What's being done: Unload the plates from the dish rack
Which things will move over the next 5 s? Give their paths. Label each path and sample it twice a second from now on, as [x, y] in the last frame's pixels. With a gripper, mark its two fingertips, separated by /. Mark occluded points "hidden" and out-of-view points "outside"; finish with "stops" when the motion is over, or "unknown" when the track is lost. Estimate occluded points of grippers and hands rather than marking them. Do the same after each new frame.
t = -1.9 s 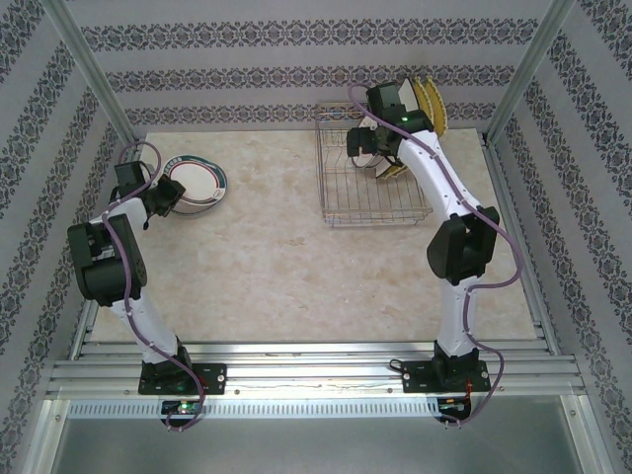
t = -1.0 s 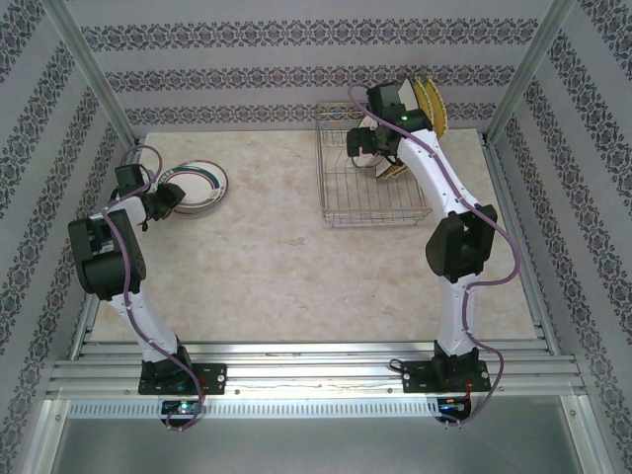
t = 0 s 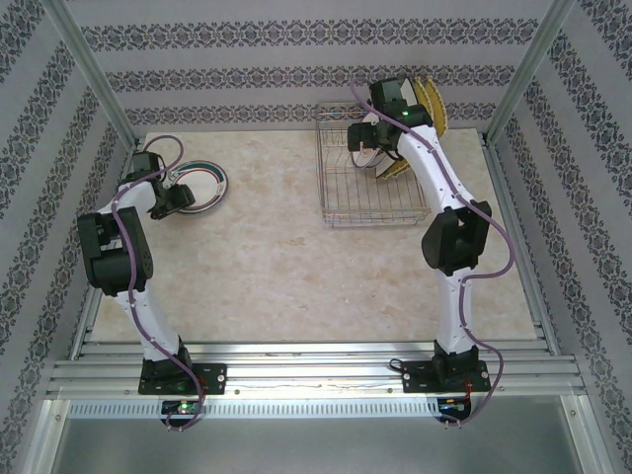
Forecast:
round plate with orange sunburst: [369, 141] [369, 141] [369, 141] [369, 141] [371, 134] [372, 120] [351, 137] [324, 155] [310, 160] [293, 161] [279, 155]
robot's left gripper: [171, 209]/[188, 201] [169, 185]/[204, 181] [185, 170]/[221, 169] [193, 174]/[228, 174] [194, 175]/[229, 176] [195, 180]/[229, 181] [195, 182]/[230, 183] [196, 183]/[230, 183] [211, 178]/[243, 175] [242, 167]/[260, 158] [253, 163]/[260, 158]
robot's right gripper: [358, 142]/[392, 141] [357, 142]/[389, 141] [363, 132]/[385, 133] [370, 131]/[376, 131] [377, 129]/[378, 129] [388, 99]/[389, 99] [377, 130]/[378, 130] [340, 158]/[341, 158] [334, 157]/[335, 157] [311, 163]/[312, 164] [298, 152]/[299, 152]

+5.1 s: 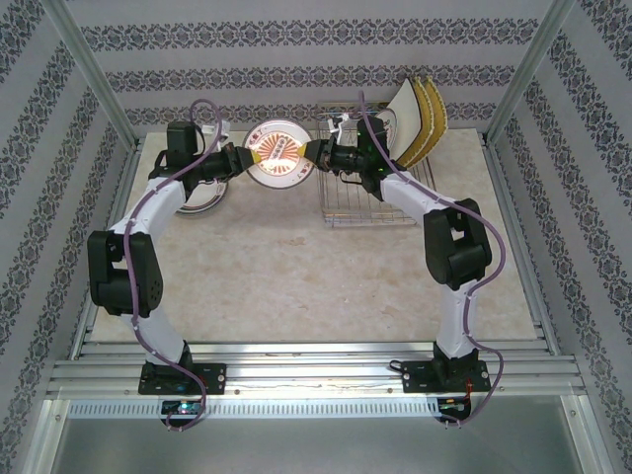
round plate with orange sunburst: [278, 154] [273, 155] [222, 162] [197, 175] [193, 182] [195, 187] [192, 191] stops
robot's left gripper: [257, 159]/[258, 159] [251, 159]/[252, 159] [196, 172]/[196, 171] [178, 186]/[178, 185] [177, 192]/[178, 190] [171, 203]/[180, 195] [152, 209]/[178, 194] [162, 176]/[197, 171] [183, 185]/[217, 184] stops
robot's right gripper: [298, 152]/[299, 153] [302, 138]/[315, 151] [351, 137]/[383, 143] [363, 145]/[397, 147] [361, 148]/[395, 149] [361, 143]/[395, 144] [368, 138]/[402, 138] [365, 133]/[399, 133] [366, 128]/[398, 130] [370, 134]/[400, 136] [387, 128]/[389, 128]

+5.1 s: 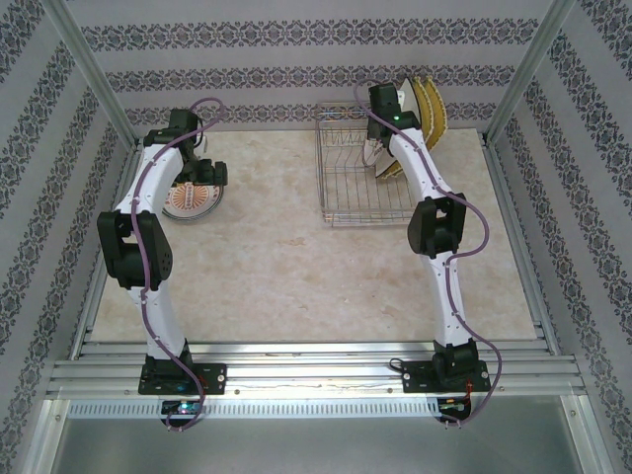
round plate with red characters: [377, 138] [378, 133] [367, 134] [336, 157] [314, 166] [296, 165] [276, 161] [281, 161] [202, 169] [195, 177] [187, 185]
robot's left gripper: [185, 183]/[219, 182] [185, 183]/[219, 183] [186, 189]/[220, 188] [188, 190]/[222, 190] [201, 185]/[234, 184] [238, 164]/[262, 156] [255, 163]/[263, 158] [260, 158]/[261, 158] [185, 173]/[187, 172] [167, 182]/[168, 181] [171, 190]/[172, 188]
robot's right gripper: [388, 129]/[389, 129] [389, 125]/[389, 125] [385, 113]/[386, 113] [358, 156]/[358, 156] [340, 159]/[340, 159] [319, 165]/[319, 165] [301, 155]/[301, 155] [292, 146]/[309, 158] [342, 149]/[376, 151] [357, 156]/[392, 153] [356, 158]/[391, 155]

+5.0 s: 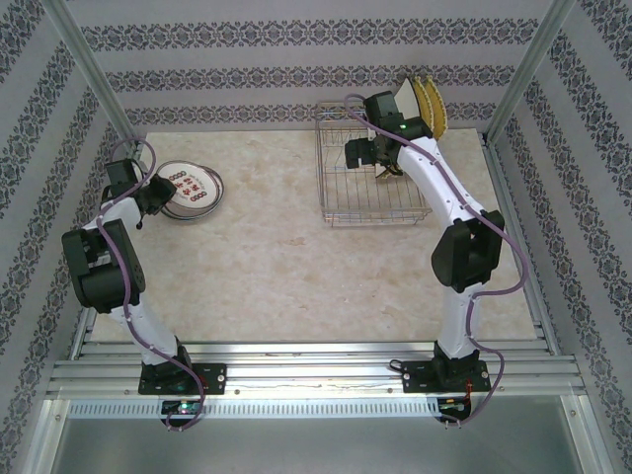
white square plate: [395, 127] [395, 127] [395, 127] [395, 127] [395, 127] [395, 127] [395, 127] [389, 128] [387, 127] [383, 129] [371, 131]
robot's left gripper: [171, 190]/[173, 188] [167, 203]/[174, 196] [163, 208]/[175, 201] [151, 193]/[183, 186] [187, 168]/[223, 169] [199, 173]/[233, 175] [199, 173]/[234, 175] [200, 172]/[234, 175] [200, 172]/[234, 175] [201, 174]/[235, 176] [203, 182]/[237, 184]
robot's right gripper: [356, 158]/[391, 155] [355, 154]/[391, 150] [355, 151]/[390, 147] [360, 139]/[396, 134] [386, 125]/[421, 123] [392, 119]/[426, 119] [390, 115]/[419, 117] [396, 117]/[410, 118] [399, 115]/[401, 116] [400, 117]/[402, 117] [410, 103]/[412, 103]

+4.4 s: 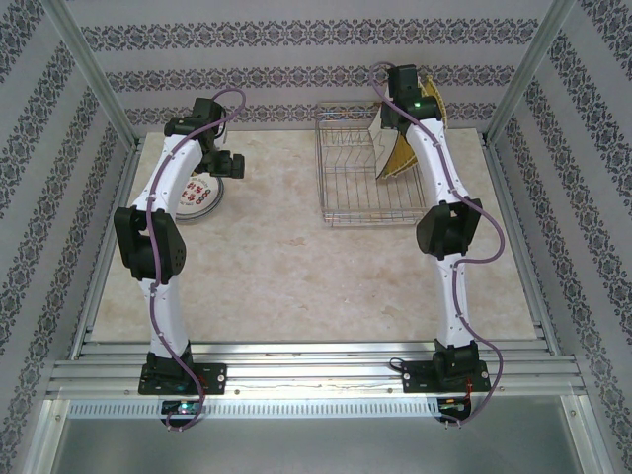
white square plate: [385, 128] [374, 130] [362, 132] [342, 138] [321, 144] [302, 148] [289, 140] [289, 141] [271, 144] [256, 160] [245, 171]
robot's left gripper: [200, 173]/[235, 175] [202, 182]/[236, 184] [205, 186]/[238, 187] [211, 182]/[244, 181] [233, 177]/[262, 171] [257, 168]/[276, 158] [266, 155]/[270, 152] [265, 153]/[266, 152] [249, 155]/[250, 154] [222, 147]/[223, 146] [236, 189]/[237, 188]
robot's right gripper: [399, 116]/[401, 116] [411, 107]/[413, 107] [389, 122]/[391, 122] [371, 155]/[372, 156] [358, 144]/[358, 145] [337, 153]/[337, 154] [326, 145]/[327, 146] [319, 133]/[326, 148] [334, 113]/[353, 131] [373, 112]/[410, 114] [383, 138]/[421, 134]

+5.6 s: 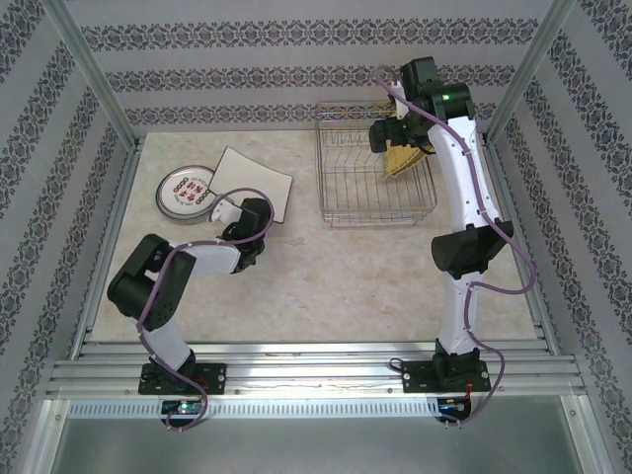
white square plate: [251, 185] [255, 188] [257, 189] [259, 192] [262, 194] [263, 195] [264, 194] stops
robot's left gripper: [248, 204]/[248, 202] [254, 206]/[254, 204] [256, 210]/[257, 208] [258, 212]/[259, 207] [266, 217]/[269, 209] [266, 223]/[271, 212] [268, 222]/[276, 210] [263, 224]/[277, 211] [236, 219]/[263, 204] [206, 119]/[245, 118] [214, 155]/[247, 154]
robot's right gripper: [380, 145]/[418, 140] [375, 145]/[412, 140] [375, 145]/[411, 140] [374, 144]/[410, 139] [372, 143]/[407, 138] [369, 147]/[404, 143] [367, 150]/[401, 146] [367, 146]/[402, 143] [371, 138]/[407, 134] [406, 115]/[444, 116] [402, 123]/[434, 125]

